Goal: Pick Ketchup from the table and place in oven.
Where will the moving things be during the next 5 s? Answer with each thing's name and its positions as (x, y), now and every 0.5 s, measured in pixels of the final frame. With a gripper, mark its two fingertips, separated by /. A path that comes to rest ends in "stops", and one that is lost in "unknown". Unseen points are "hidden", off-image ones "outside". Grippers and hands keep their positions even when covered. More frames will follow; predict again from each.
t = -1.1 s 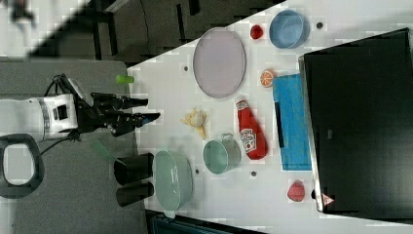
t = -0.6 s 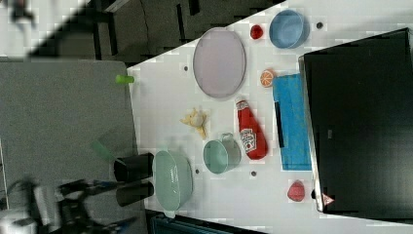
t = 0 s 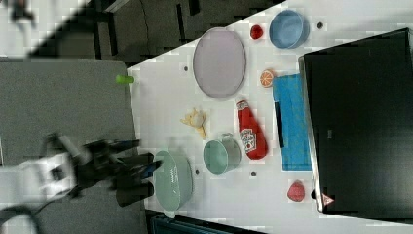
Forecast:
red ketchup bottle: (251, 131) (251, 131) (251, 131) (250, 129) (248, 125) (235, 118) (216, 109) (206, 103) (258, 116) (288, 121) (298, 120)
black robot gripper: (162, 162)/(140, 142) (198, 147)/(180, 136) (234, 132)/(219, 130) (252, 130)/(237, 130) (258, 136)/(239, 134) (248, 134)/(228, 133) (231, 128)/(210, 129) (221, 124)/(199, 127) (269, 139)/(248, 139) (296, 144)/(275, 143) (302, 139)/(284, 139)

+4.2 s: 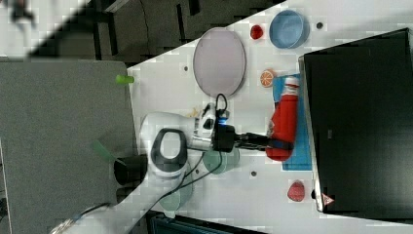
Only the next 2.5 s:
red ketchup bottle: (283, 122) (293, 121) (302, 120) (312, 119) hidden hidden
black robot gripper: (292, 146)/(271, 145) (298, 142)/(280, 141) (305, 137)/(288, 137) (311, 133)/(297, 133) (252, 132)/(235, 120) (202, 132)/(184, 110)

